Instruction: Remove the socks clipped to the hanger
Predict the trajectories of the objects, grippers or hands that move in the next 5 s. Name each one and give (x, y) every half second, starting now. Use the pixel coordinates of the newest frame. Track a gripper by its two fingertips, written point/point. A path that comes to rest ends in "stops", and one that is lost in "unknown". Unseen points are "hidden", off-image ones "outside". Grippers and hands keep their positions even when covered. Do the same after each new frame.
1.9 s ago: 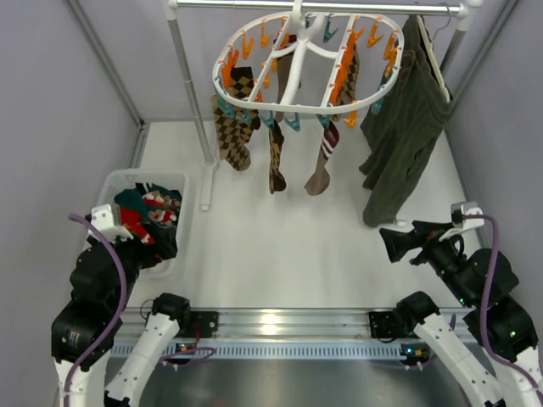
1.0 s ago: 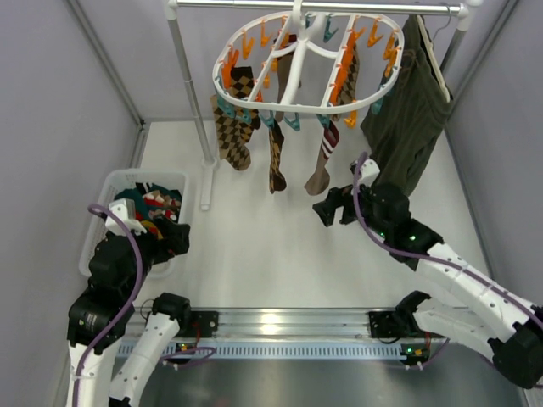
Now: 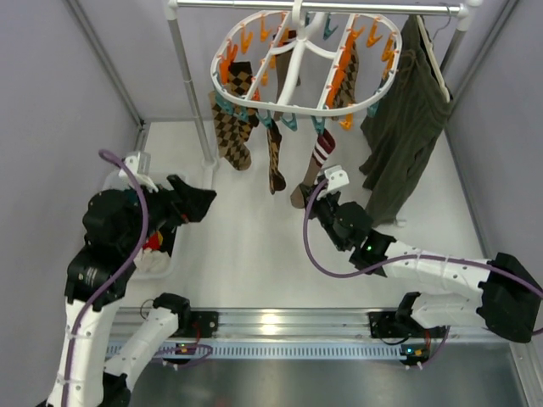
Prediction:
tan sock with maroon striped cuff: (312, 169) (295, 179) (301, 181) (304, 185) (303, 186) (302, 186) (303, 187) (304, 187) (296, 218) (309, 230) (309, 233)
dark brown argyle sock: (276, 159) (255, 151) (260, 152) (270, 154) (275, 156) hidden (266, 161) hidden hidden (271, 154) (271, 154)
tan argyle sock: (229, 133) (227, 111) (228, 116) (227, 122) (227, 123) (227, 120) (228, 122) (230, 122) (228, 119) (230, 130) (232, 129)
dark brown argyle sock: (242, 96) (249, 83) (256, 94) (245, 94) (242, 93) (251, 93) (246, 93) (246, 94) (245, 93) (247, 102) (245, 100)
robot's left gripper: (187, 192)/(214, 190) (213, 139)/(236, 142) (275, 138)/(303, 150) (295, 128)/(320, 139) (306, 131)/(333, 142) (301, 130)/(326, 135) (299, 118)/(324, 125) (301, 115)/(324, 122) (308, 113)/(317, 115) (293, 122)/(324, 130) (266, 159)/(298, 166)
robot's right gripper: (300, 184)/(301, 184) (282, 201)/(282, 201) (293, 197)/(294, 197) (294, 199)/(295, 198) (290, 202)/(291, 202) (291, 202)/(291, 202) (291, 205)/(292, 204) (292, 204)/(293, 204) (293, 208)/(293, 207) (306, 218)/(307, 218) (309, 223)/(310, 222)

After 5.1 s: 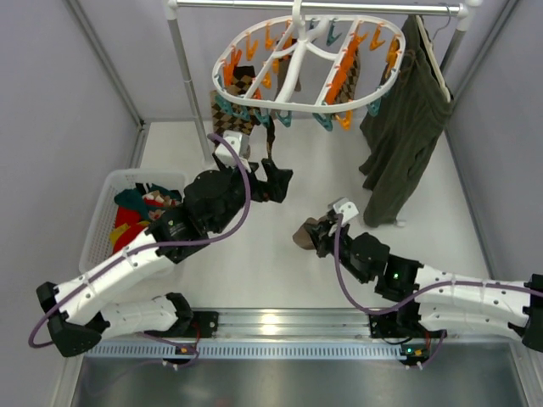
tan sock with maroon striped cuff: (309, 233) (231, 235) (148, 222) (148, 206) stops
dark brown argyle sock: (271, 154) (275, 158) (280, 158) (280, 158) (283, 157) (287, 156) (290, 156) (292, 156) (294, 156) (297, 157) hidden
tan argyle sock: (232, 129) (231, 139) (233, 135) (230, 141) (230, 142) (230, 143) (235, 145) (234, 145) (235, 146) (235, 144) (236, 141)
dark brown argyle sock: (245, 99) (243, 106) (245, 103) (243, 106) (242, 109) (240, 111) (244, 111) (240, 114) stops
robot's left gripper: (258, 165)/(290, 171) (146, 190)/(182, 176) (94, 193)/(130, 174) (111, 195)/(149, 182) (222, 202)/(253, 207) (277, 186)/(309, 193) (279, 171)/(300, 172) (291, 174)/(291, 174) (288, 174)/(288, 174) (295, 176)/(295, 176) (290, 175)/(290, 175)
robot's right gripper: (304, 223)/(305, 223) (222, 226)/(222, 225) (137, 210)/(137, 209) (163, 229)/(179, 204) (261, 241)/(282, 215) (327, 223)/(358, 212) (332, 225)/(361, 211) (310, 178)/(344, 163) (302, 179)/(337, 164) (310, 146)/(349, 134) (270, 135)/(307, 119)

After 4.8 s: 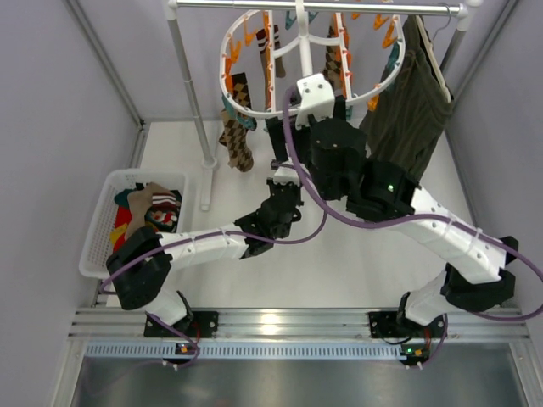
dark brown argyle sock: hidden hidden hidden hidden hidden hidden hidden hidden (278, 157) (262, 182) (181, 178)
tan argyle sock: (237, 141) (236, 141) (236, 137) (235, 141) (237, 140) (233, 142) (232, 137) (235, 137) (236, 136) (232, 141) (243, 152)
dark brown argyle sock: (237, 111) (240, 111) (241, 105) (243, 109) (242, 110) (237, 110) (237, 108) (241, 108) (242, 107) (240, 113) (241, 123)
white oval clip hanger: (311, 58) (312, 57) (309, 57) (311, 59) (312, 59) (310, 56) (309, 57) (309, 56) (308, 56) (310, 60) (321, 71)
robot's left gripper: (293, 176)/(293, 176) (290, 175)/(290, 175) (291, 175)/(291, 175) (292, 175)/(292, 175) (292, 175)/(292, 175) (292, 173)/(292, 173) (292, 173)/(292, 173) (286, 178)/(286, 178) (287, 181)/(287, 181) (266, 191)/(266, 191) (182, 184)/(182, 184)
robot's right gripper: (279, 129)/(319, 115) (275, 133)/(309, 119) (274, 129)/(302, 117) (274, 138)/(302, 124) (265, 136)/(293, 121) (272, 130)/(297, 117) (270, 126)/(290, 116) (273, 125)/(281, 121) (271, 121)/(279, 117) (275, 122)/(283, 119) (283, 149)/(319, 133)

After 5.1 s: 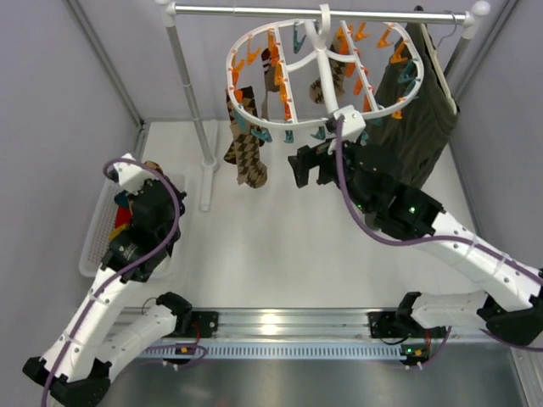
dark brown argyle sock: (153, 174) (159, 195) (161, 199) (157, 202) (155, 202) (155, 202) (155, 202) (155, 202) hidden hidden hidden
tan argyle sock: (248, 155) (259, 183) (253, 171) (251, 170) (251, 158) (255, 137) (258, 136) (260, 141) (267, 150) (282, 169) (286, 159)
dark brown argyle sock: (241, 125) (254, 149) (244, 141) (234, 143) (243, 124) (255, 103) (255, 104) (254, 105) (255, 128) (259, 153) (263, 144)
white oval clip hanger: (324, 75) (337, 85) (331, 75) (316, 67) (319, 60) (331, 48) (333, 42) (333, 45) (342, 58) (342, 62) (340, 61)
white and metal clothes rack: (317, 93) (314, 117) (312, 111) (312, 108) (313, 104) (314, 97) (315, 94) (316, 96) stops
robot's left gripper: (166, 177)/(166, 177) (141, 178)/(141, 178) (140, 212)/(158, 190) (132, 208)/(152, 182) (138, 201)/(163, 180) (151, 198)/(177, 180) (158, 195)/(184, 181) (167, 193)/(193, 182) (173, 201)/(199, 192) (183, 196)/(208, 190) (199, 189)/(223, 188)
robot's right gripper: (290, 158)/(325, 141) (300, 182)/(331, 161) (292, 161)/(326, 144) (285, 145)/(319, 132) (287, 134)/(322, 131) (280, 111)/(316, 111) (282, 111)/(317, 111) (278, 111)/(312, 114) (289, 128)/(323, 123) (297, 149)/(330, 138) (307, 164)/(338, 150)

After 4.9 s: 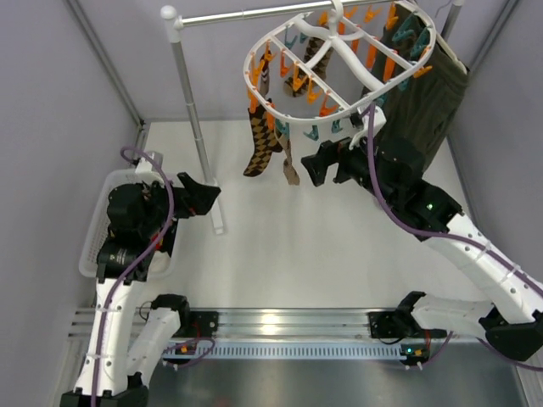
tan argyle sock: (286, 157) (289, 176) (288, 168) (288, 169) (288, 170) (289, 171) hidden hidden hidden (268, 193) (195, 198)
dark brown argyle sock: (262, 142) (266, 158) (266, 150) (266, 156) (267, 155) (268, 153) (267, 157) (265, 154) (265, 153) (262, 152) (268, 161)
robot's left gripper: (195, 190)/(219, 188) (255, 202)/(281, 211) (275, 182)/(307, 188) (294, 180)/(295, 181) (294, 183)/(294, 183) (293, 184)/(294, 184) (293, 184)/(294, 184) (294, 182)/(294, 182) (294, 183)/(295, 183) (275, 206)/(276, 206) (199, 200)/(200, 200)
robot's right gripper: (303, 158)/(335, 145) (322, 218)/(348, 201) (328, 223)/(352, 205) (337, 207)/(364, 194) (318, 145)/(345, 136) (269, 146)/(303, 133) (274, 141)/(306, 132) (278, 133)/(300, 129) (288, 124)/(296, 122) (287, 127)/(295, 125) (263, 159)/(300, 143)

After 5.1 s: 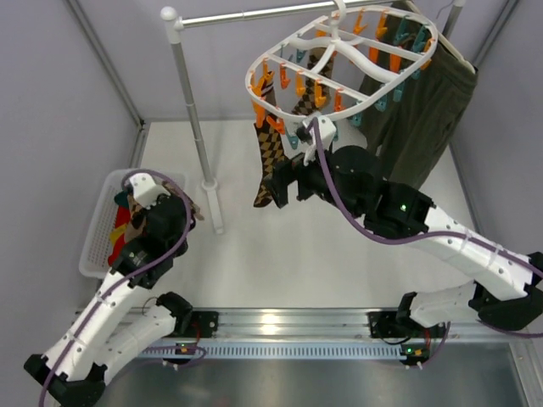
tan argyle sock: (176, 199) (145, 179) (151, 218) (148, 209) (149, 202) stops
dark brown argyle sock: (270, 164) (268, 155) (265, 158) (266, 153) (265, 157) (267, 156) (273, 159) (294, 154) hidden hidden hidden
white oval clip hanger: (341, 64) (340, 63) (340, 63) (340, 63) (340, 63) (340, 63) (340, 63) (342, 63) (345, 58) (352, 54) (350, 55)
robot's left gripper: (176, 196)/(176, 196) (116, 184)/(116, 184) (152, 218)/(152, 218) (121, 206)/(139, 179) (227, 185)/(253, 185) (248, 171)/(274, 179) (279, 173)/(279, 173) (312, 180)/(312, 180) (344, 181)/(344, 181) (356, 192)/(356, 192) (357, 189)/(357, 189)
robot's right gripper: (264, 180)/(295, 159) (307, 222)/(330, 193) (309, 233)/(331, 206) (316, 227)/(340, 200) (326, 223)/(352, 202) (318, 234)/(338, 208) (306, 219)/(327, 195) (296, 182)/(319, 160) (281, 140)/(320, 125) (287, 146)/(325, 129) (285, 151)/(316, 137)

